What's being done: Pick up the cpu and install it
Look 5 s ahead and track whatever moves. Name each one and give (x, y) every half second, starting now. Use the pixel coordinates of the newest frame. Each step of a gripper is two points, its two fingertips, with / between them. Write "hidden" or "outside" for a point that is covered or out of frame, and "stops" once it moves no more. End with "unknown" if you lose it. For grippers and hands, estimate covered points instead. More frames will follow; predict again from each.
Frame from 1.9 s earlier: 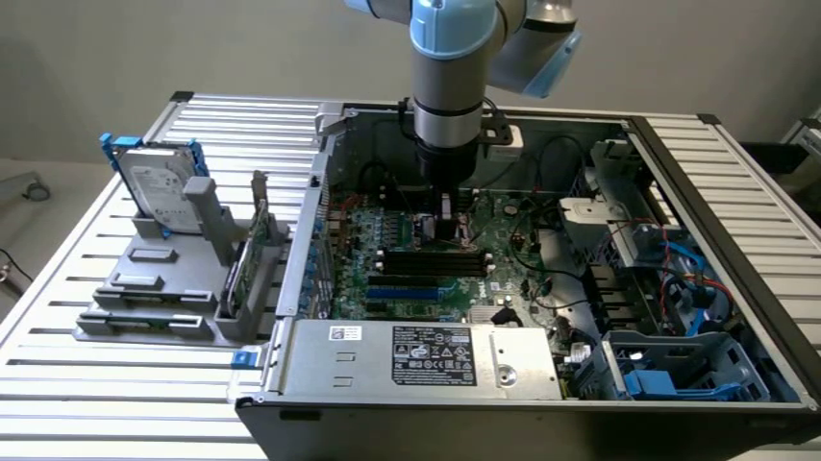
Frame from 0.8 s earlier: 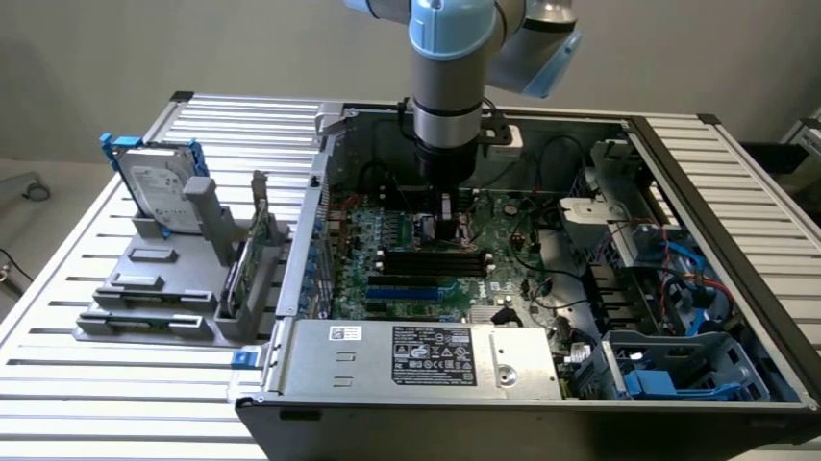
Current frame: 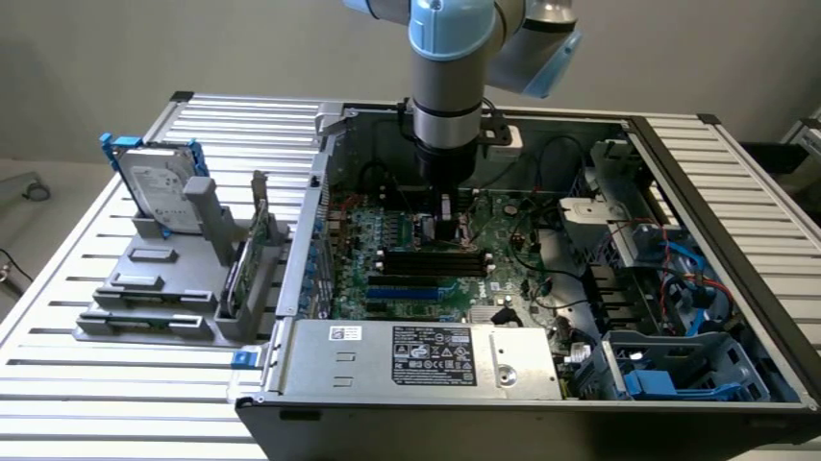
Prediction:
gripper: (443, 243)/(441, 220) (443, 244)/(441, 220) (443, 246)/(441, 216) (443, 246)/(441, 215) (443, 242)/(441, 212) (442, 239)/(439, 209) (439, 233)/(437, 214) (438, 225)/(437, 217) (439, 214)/(439, 214) (444, 206)/(444, 205) (455, 201)/(455, 200)

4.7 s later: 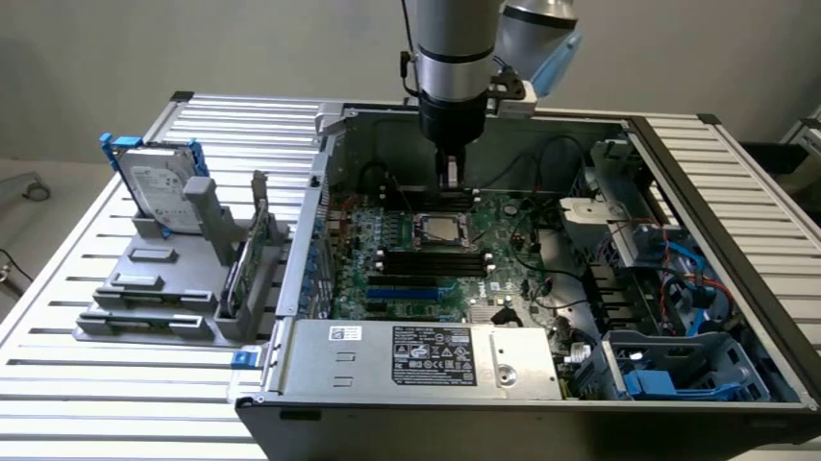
gripper: (448, 203)/(448, 203) (461, 198)/(461, 198) (477, 191)/(477, 191) (488, 190)/(488, 189) (499, 190)/(498, 189) (508, 190)/(508, 189) (513, 191)/(513, 190) (515, 194)/(515, 193) (515, 198)/(515, 197) (513, 202)/(513, 202) (512, 207)/(512, 206)

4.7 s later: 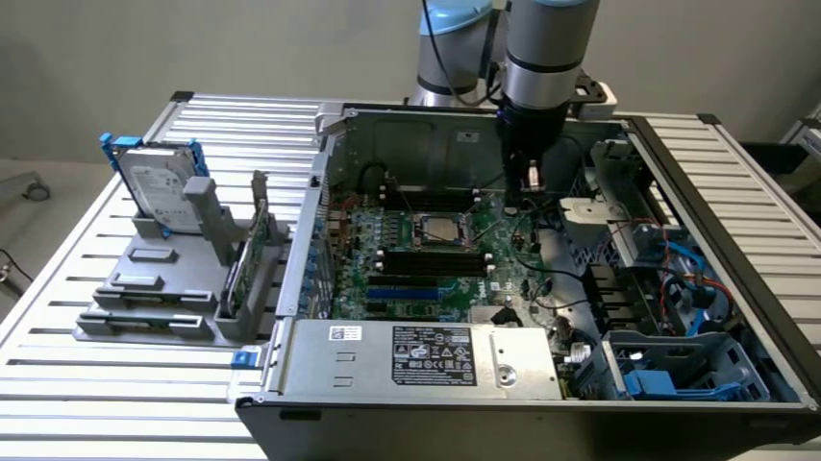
metal CPU retention frame: (481, 220) (481, 220) (479, 219) (475, 217) (471, 215) (465, 216) (458, 219) (451, 223) (444, 227) stops
gripper: (513, 204)/(513, 204) (511, 207)/(511, 207) (505, 207)/(505, 207) (498, 207)/(498, 207) (488, 206)/(488, 206) (478, 206)/(478, 206) (471, 206)/(471, 206) (463, 207)/(463, 207) (454, 208)/(454, 208) (443, 209)/(443, 209) (432, 210)/(432, 210)

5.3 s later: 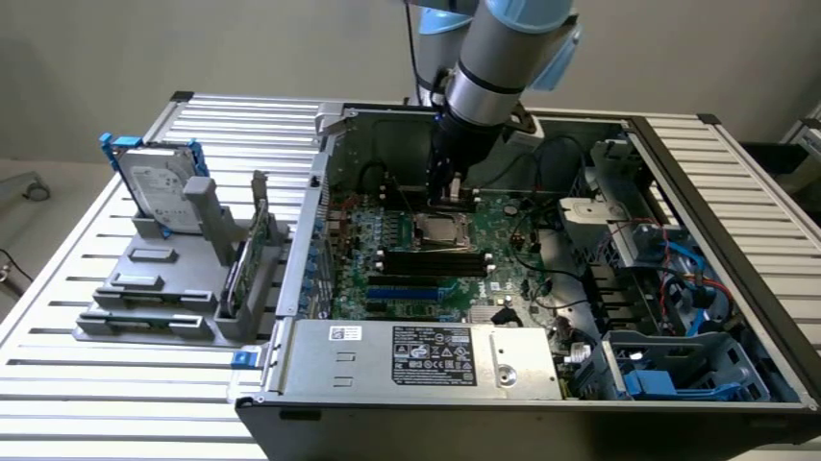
gripper: (429, 211)/(428, 211) (424, 214)/(424, 214) (421, 218)/(421, 217) (419, 221)/(419, 220) (417, 222)/(417, 221) stops

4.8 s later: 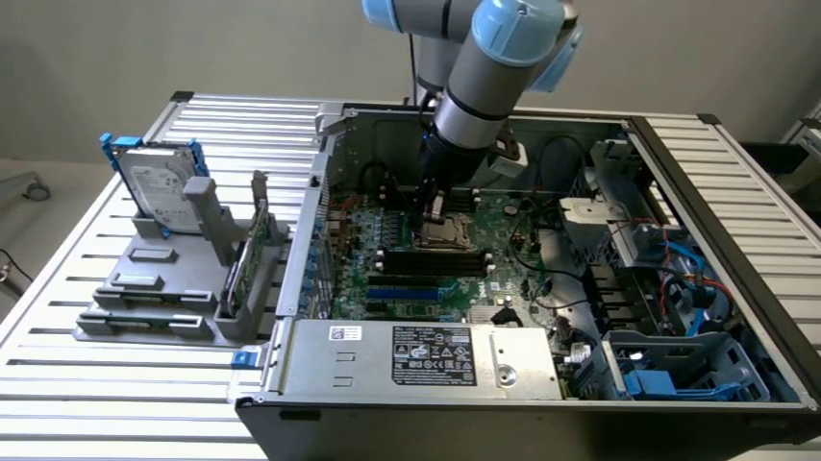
gripper: (416, 227)/(416, 226) (416, 227)/(416, 227) (416, 224)/(416, 224) (416, 222)/(416, 222) (411, 221)/(411, 220) (405, 216)/(405, 215) (397, 211)/(397, 210) (386, 208)/(386, 208) (377, 203)/(377, 203) (372, 197)/(372, 197) (374, 196)/(374, 195)

